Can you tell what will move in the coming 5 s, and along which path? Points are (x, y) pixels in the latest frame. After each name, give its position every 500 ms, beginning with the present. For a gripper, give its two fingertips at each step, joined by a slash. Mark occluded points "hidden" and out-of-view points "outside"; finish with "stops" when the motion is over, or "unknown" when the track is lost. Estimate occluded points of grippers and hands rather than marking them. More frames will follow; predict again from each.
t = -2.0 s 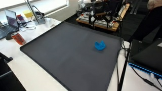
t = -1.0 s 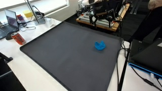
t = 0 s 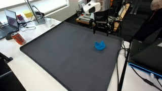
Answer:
gripper: (95, 33)/(107, 36) (95, 36)/(107, 39) (94, 37)/(106, 40) (94, 34)/(106, 39) (93, 36)/(104, 42) (94, 40)/(104, 46) (98, 41)/(108, 46) (97, 41)/(107, 45) (96, 44)/(106, 47) (95, 46)/(105, 47) (94, 46)/(104, 47)

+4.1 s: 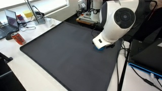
blue play dough lump: (100, 46) hidden hidden hidden hidden (94, 39) (88, 24) (84, 9) (82, 8) (76, 3) (74, 0)
gripper: (96, 45)/(106, 47) (95, 46)/(104, 47) (94, 46)/(103, 47) (96, 45)/(100, 45) (98, 46)/(99, 46) (93, 40)/(94, 40) (87, 26)/(87, 26) (82, 12)/(83, 12) (82, 14)/(83, 14) (71, 3)/(71, 3) outside

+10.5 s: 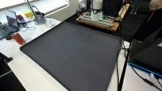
blue play dough lump: hidden hidden hidden hidden hidden hidden (60, 32) (59, 47) (57, 47) stops

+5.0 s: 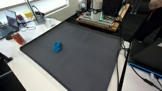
gripper: outside (45, 3)/(57, 9) (49, 14)/(61, 21) (53, 23)/(64, 29) (53, 28)/(65, 35) (55, 33)/(66, 40) (55, 33)/(66, 40) (57, 35)/(67, 42) (57, 41)/(67, 48) (58, 44)/(68, 51) (59, 45)/(68, 52)

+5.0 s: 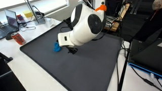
gripper: (59, 45)/(68, 52) (60, 42)/(69, 49) (61, 41)/(70, 47) (60, 39)/(69, 44) (59, 37)/(69, 41) (61, 37)/(71, 39) (63, 36)/(72, 37) (65, 36)/(74, 37) (62, 35)/(71, 36) (56, 34)/(65, 35) (46, 29)/(55, 29)

